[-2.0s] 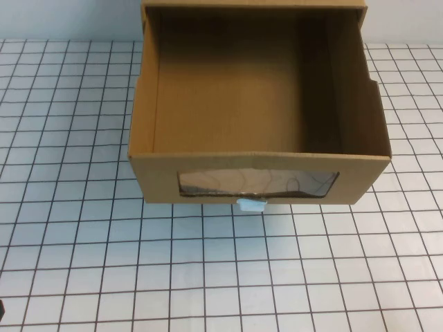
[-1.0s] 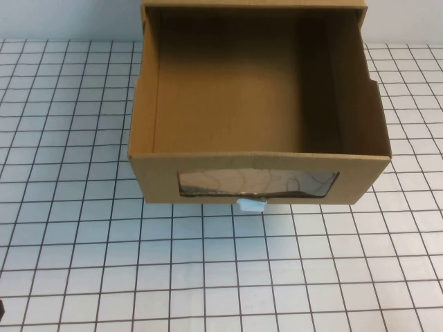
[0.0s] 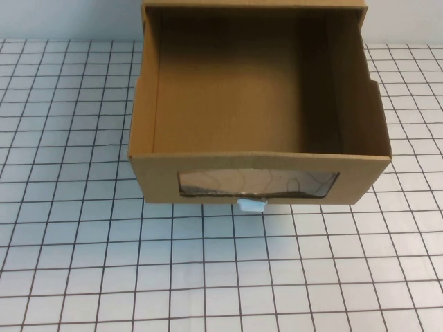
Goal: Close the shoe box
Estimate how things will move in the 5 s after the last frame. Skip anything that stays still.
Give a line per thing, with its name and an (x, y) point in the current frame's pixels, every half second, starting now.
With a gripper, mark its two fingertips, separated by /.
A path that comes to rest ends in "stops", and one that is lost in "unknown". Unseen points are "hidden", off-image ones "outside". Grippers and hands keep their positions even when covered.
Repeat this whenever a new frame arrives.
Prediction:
brown cardboard shoe box drawer: (258, 107) (258, 107) (258, 107) (258, 107) (258, 107) (258, 107) (259, 108) (260, 109) (259, 88) (258, 66) (257, 62)
right gripper: outside outside outside outside outside (306, 201)/(305, 206) (239, 283)/(241, 292) (225, 288)/(225, 295) (230, 181)/(232, 186) (236, 133)/(238, 138) (223, 141)/(225, 147)

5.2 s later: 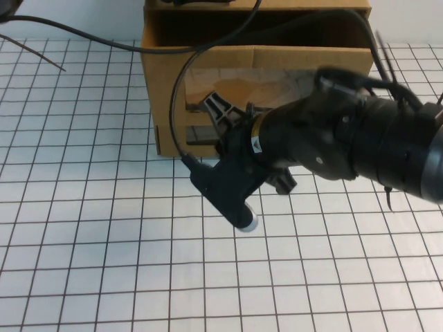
brown cardboard shoe box drawer: (257, 59) (259, 53) (264, 48) (259, 46) stops
left gripper: (234, 1)/(231, 0) (239, 3)/(236, 0) (243, 8)/(241, 3) outside outside outside outside outside outside outside outside
right gripper: (217, 145)/(219, 151) (227, 109)/(229, 114) (237, 88)/(238, 93) (242, 113)/(242, 120) outside outside outside outside outside outside outside

